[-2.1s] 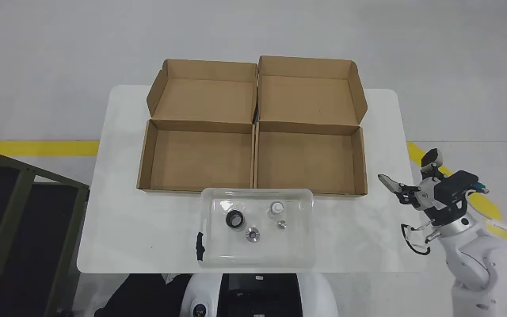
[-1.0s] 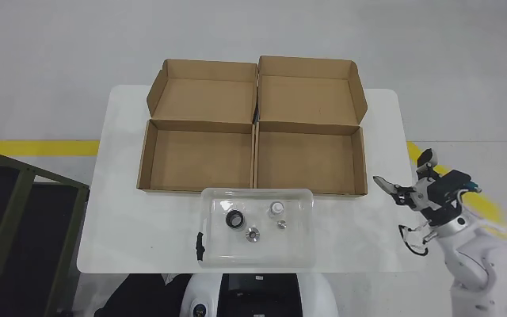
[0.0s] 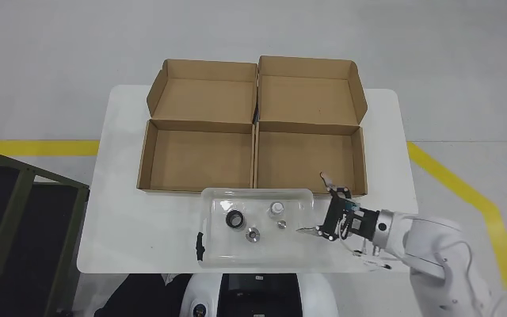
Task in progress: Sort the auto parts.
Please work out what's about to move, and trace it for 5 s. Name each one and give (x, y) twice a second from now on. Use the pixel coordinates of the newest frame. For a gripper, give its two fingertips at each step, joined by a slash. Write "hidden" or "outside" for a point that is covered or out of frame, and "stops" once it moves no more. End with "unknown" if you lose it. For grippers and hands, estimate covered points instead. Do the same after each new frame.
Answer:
white spray bottle: (276, 210) (276, 210) (276, 210) (276, 210) (276, 210) (276, 210) (275, 211) (272, 205) (299, 164) (324, 177) (283, 170)
robot's right gripper: (299, 233)/(318, 176) (278, 243)/(288, 185) (272, 241)/(280, 186) (269, 234)/(274, 197) (270, 225)/(275, 194) (273, 220)/(277, 196) (270, 219)/(272, 204) (265, 212)/(268, 195) (294, 174)/(299, 152) (320, 189)/(323, 163) (278, 179)/(283, 159)

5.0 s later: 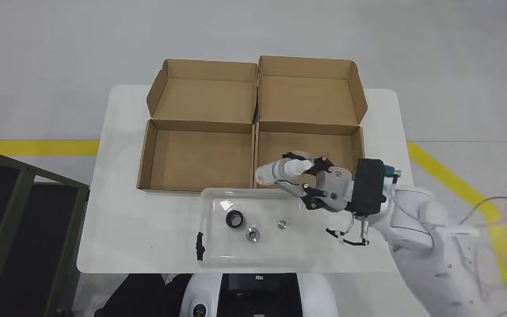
white spray bottle: (283, 170) (283, 155) (278, 151) (280, 152) (279, 152) (280, 159) stops
robot's right gripper: (278, 179)/(283, 159) (278, 158)/(285, 145) (270, 153)/(278, 142) (273, 153)/(280, 144) (272, 153)/(280, 144) (266, 167)/(290, 139) (265, 189)/(295, 142) (267, 237)/(283, 181) (269, 251)/(279, 197) (274, 249)/(282, 199) (278, 244)/(285, 203)

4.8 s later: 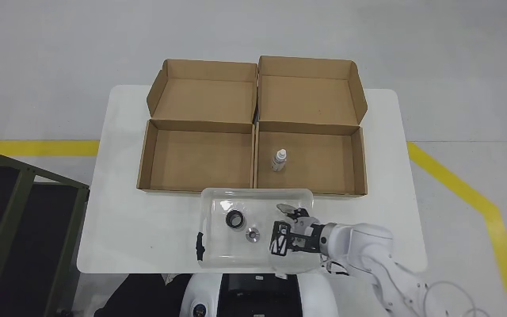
small yellowish vial with silver cap: (282, 225) (282, 225) (282, 225) (282, 215) (283, 204) (289, 193) (299, 181) (310, 169) (327, 149) (334, 143) (320, 151)
robot's right gripper: (275, 242)/(281, 204) (277, 238)/(282, 210) (278, 226)/(279, 218) (272, 224)/(274, 215) (269, 228)/(270, 216) (299, 177)/(301, 164) (311, 177)/(314, 163) (310, 174)/(314, 161) (328, 143)/(332, 134) (335, 142)/(340, 137) (313, 148)/(319, 144)

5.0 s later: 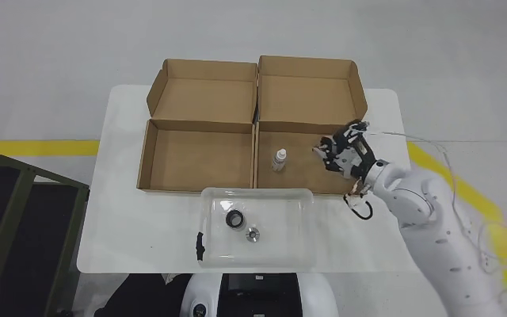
small yellowish vial with silver cap: (320, 151) (309, 155) (304, 155) stops
robot's right gripper: (313, 148)/(319, 144) (303, 153)/(309, 149) (300, 153)/(305, 149) (293, 158)/(306, 147) (294, 158)/(316, 138) (279, 196)/(305, 156) (259, 235)/(272, 186) (249, 241)/(257, 199) (244, 250)/(253, 191) (246, 247)/(255, 190) (254, 257)/(260, 201)

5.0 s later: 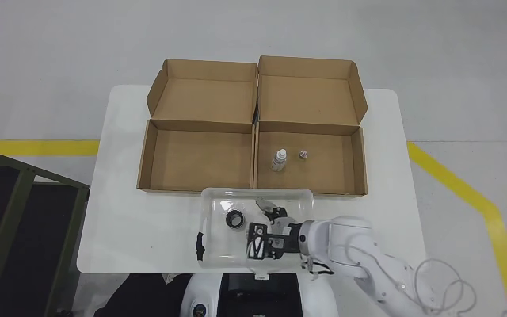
silver metal bushing: (253, 235) hidden (253, 235) (249, 234) (245, 233) (232, 222) (233, 204) (241, 190) (226, 187) (215, 176) (212, 162)
robot's right gripper: (254, 257)/(260, 201) (254, 254)/(259, 209) (250, 246)/(252, 219) (246, 246)/(247, 230) (242, 241)/(244, 223) (225, 232)/(228, 211) (224, 217)/(229, 191) (238, 204)/(246, 175) (220, 200)/(227, 176) (207, 183)/(214, 167) (208, 160)/(215, 147)

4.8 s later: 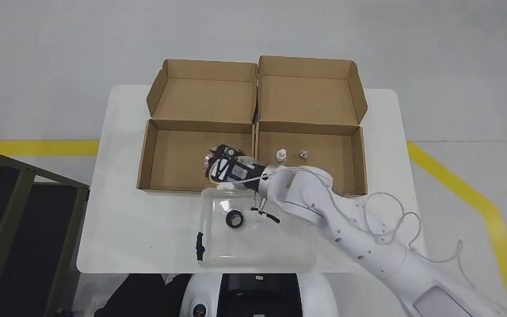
silver metal bushing: (212, 162) hidden hidden hidden hidden (227, 161) stops
robot's right gripper: (206, 169)/(213, 154) (214, 159)/(222, 147) (221, 163)/(228, 152) (216, 172)/(231, 148) (195, 202)/(217, 150) (200, 240)/(214, 180) (216, 253)/(226, 194) (226, 254)/(235, 199) (230, 247)/(241, 195) (229, 237)/(238, 200) (228, 231)/(233, 209)

